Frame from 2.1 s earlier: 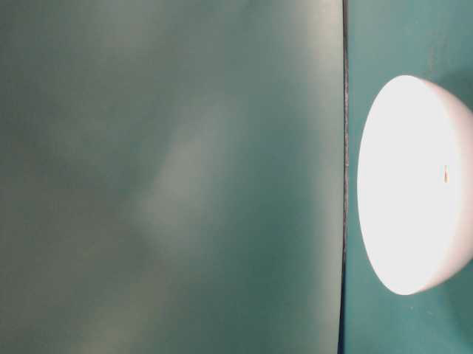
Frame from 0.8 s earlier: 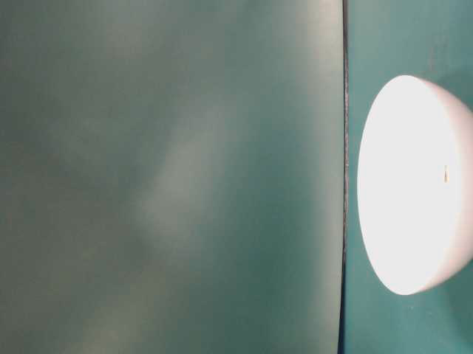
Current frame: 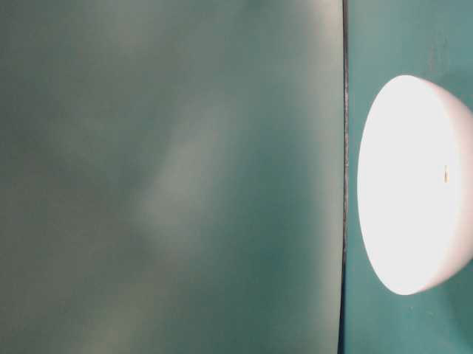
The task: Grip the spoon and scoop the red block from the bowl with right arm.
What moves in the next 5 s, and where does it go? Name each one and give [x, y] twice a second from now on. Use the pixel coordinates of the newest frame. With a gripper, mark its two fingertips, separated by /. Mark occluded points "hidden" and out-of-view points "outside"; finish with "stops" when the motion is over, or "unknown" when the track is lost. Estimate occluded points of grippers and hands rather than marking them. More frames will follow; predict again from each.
red plastic spoon: hidden hidden hidden hidden hidden hidden hidden hidden [312, 131] [353, 94] [387, 91]
robot's right gripper: outside outside outside outside outside outside outside [269, 2]/[280, 29] [279, 67]/[300, 62] [299, 54]/[302, 58] [337, 61]/[328, 70]

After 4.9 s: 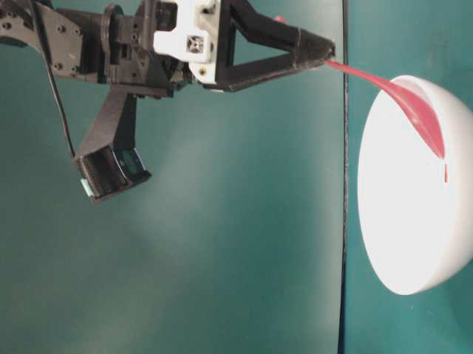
red plastic spoon: [384, 91] [397, 91] [408, 128] [403, 171] [403, 181] [407, 149] [401, 126] [339, 137] [248, 151] [164, 159] [163, 156]
small red block: [453, 174] [453, 175] [449, 206] [430, 243] [428, 245] [429, 210] [418, 183] [344, 188] [247, 201] [165, 209] [164, 206]
robot's right gripper: [336, 58]/[327, 67] [358, 64]/[346, 73] [371, 101]/[357, 107] [365, 138]/[350, 139] [367, 150]/[352, 149] [388, 101]/[369, 107] [389, 63]/[369, 73] [347, 66]/[332, 76] [196, 83]/[199, 93] [139, 85]/[150, 95] [139, 82]/[150, 93]

